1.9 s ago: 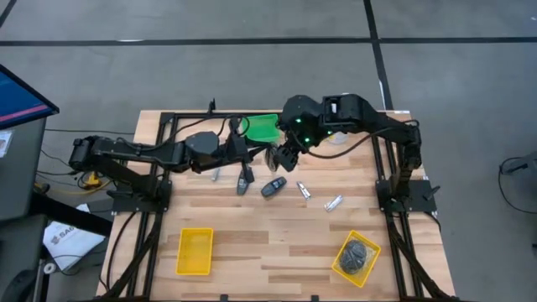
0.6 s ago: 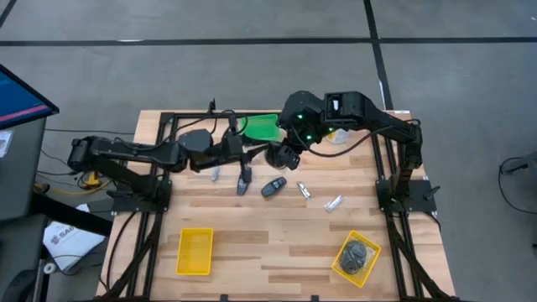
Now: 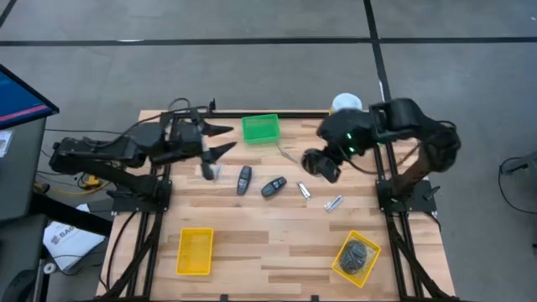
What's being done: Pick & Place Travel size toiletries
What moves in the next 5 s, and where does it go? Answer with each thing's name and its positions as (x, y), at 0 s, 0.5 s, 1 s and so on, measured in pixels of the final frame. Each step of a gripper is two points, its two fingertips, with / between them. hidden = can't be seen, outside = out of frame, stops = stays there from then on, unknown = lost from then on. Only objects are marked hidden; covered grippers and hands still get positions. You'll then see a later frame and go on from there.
bagged black cable coil: (312, 162) (337, 211) (356, 252) (353, 257) stops
robot's left gripper: (232, 128)/(236, 141) (215, 134)/(217, 143) (218, 137)/(220, 146) (218, 137)/(220, 145) (218, 137)/(220, 145) (223, 138)/(227, 151) (224, 158)/(233, 167) (213, 160)/(224, 167) (213, 168)/(223, 174) (211, 172)/(220, 177) (212, 173)/(216, 176)
robot's right gripper: (315, 159)/(316, 158) (358, 213)/(359, 212) (363, 250)/(363, 249) (358, 259)/(358, 258) (357, 259)/(359, 255) (362, 259)/(368, 249) (351, 230)/(356, 222) (342, 220)/(346, 212) stops

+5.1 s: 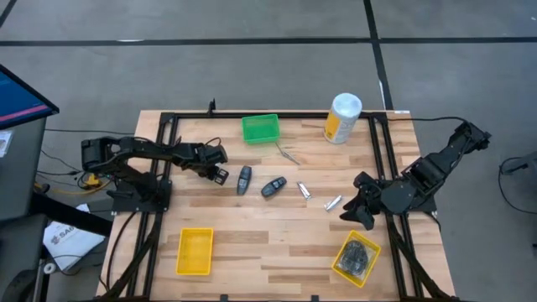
silver nail clipper: hidden (221, 161) (230, 150) (251, 126) hidden (258, 131) stops
robot's left gripper: (212, 173)/(215, 175) (217, 171)/(219, 172) (229, 154)/(231, 154) (251, 126)/(253, 127) (253, 131)/(257, 133) (254, 123)/(261, 127) (217, 116)/(218, 117) (208, 144)/(208, 144) (208, 158)/(208, 158) (209, 162)/(209, 162) (210, 164)/(210, 164)
robot's right gripper: (340, 217)/(343, 209) (340, 217)/(343, 209) (337, 215)/(340, 206) (334, 210)/(338, 202) (334, 210)/(337, 201) (332, 205)/(335, 197) (306, 178)/(311, 171) (287, 166)/(294, 155) stops

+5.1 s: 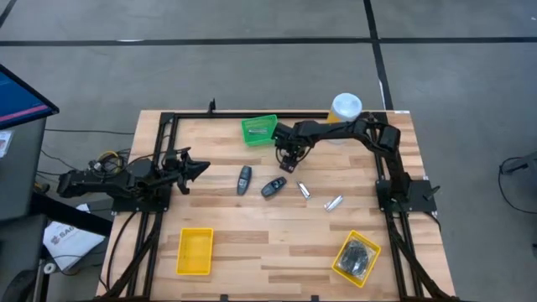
robot's right gripper: (290, 163)/(295, 154) (294, 162)/(295, 161) (290, 153)/(290, 153) (266, 131)/(266, 131) (264, 134)/(264, 134) (264, 134)/(265, 132) (272, 136)/(277, 128) (302, 174)/(305, 163) (344, 205)/(343, 191) (339, 205)/(333, 192) (337, 209)/(332, 198)

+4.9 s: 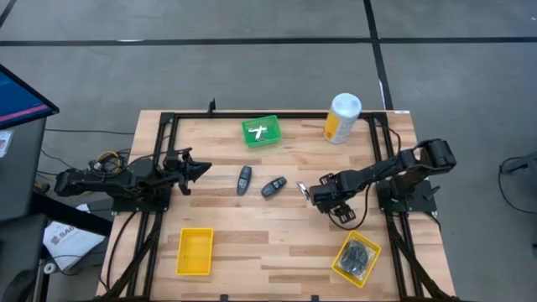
robot's right gripper: (338, 210)/(331, 197) (332, 207)/(331, 205) (320, 206)/(319, 204) (271, 172)/(271, 170) (243, 134)/(243, 132) (248, 123)/(249, 122) (255, 122)/(256, 121) (256, 123)/(257, 121) (255, 123)/(258, 120) (256, 120)/(261, 113) (300, 151)/(307, 140)

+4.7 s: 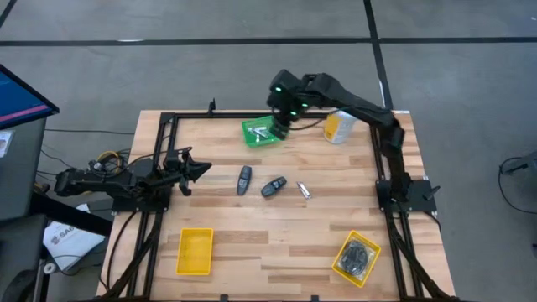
silver nail clipper: (304, 190) (304, 190) (304, 190) (304, 191) (306, 191) (305, 186) (300, 180) hidden hidden (268, 133) (268, 133)
robot's right gripper: (273, 126)/(278, 118) (307, 171)/(316, 158) (301, 187)/(310, 178) (296, 190)/(306, 182) (302, 188)/(305, 185) (302, 186)/(304, 184) (280, 161)/(281, 159) (257, 130)/(258, 129) (255, 124)/(256, 123) (257, 125)/(260, 123) (258, 128)/(264, 121)

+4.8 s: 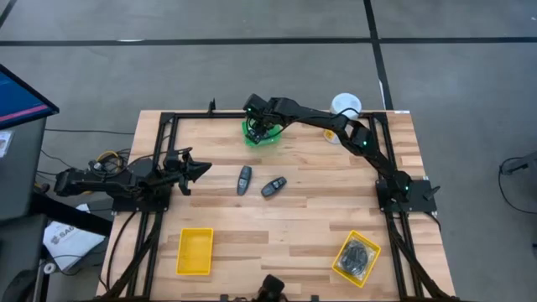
black car key fob: (244, 180) (244, 180) (244, 180) (244, 180) (244, 180) (244, 180) (244, 180) (245, 180) (246, 180) (243, 190) (220, 221)
robot's left gripper: (212, 165)/(212, 165) (213, 166)/(213, 166) (230, 165)/(230, 165) (248, 173)/(248, 173) (248, 169)/(248, 169) (240, 169)/(249, 177) (237, 174)/(251, 182) (240, 179)/(251, 186) (242, 180)/(250, 185) (245, 188)/(251, 195) (211, 230)/(217, 238)
robot's right gripper: (258, 127)/(262, 122) (258, 116)/(265, 107) (291, 111)/(296, 101) (336, 132)/(340, 122) (340, 144)/(343, 134) (342, 148)/(344, 138) (342, 147)/(344, 139) (342, 150)/(344, 142) (344, 157)/(345, 149) stops

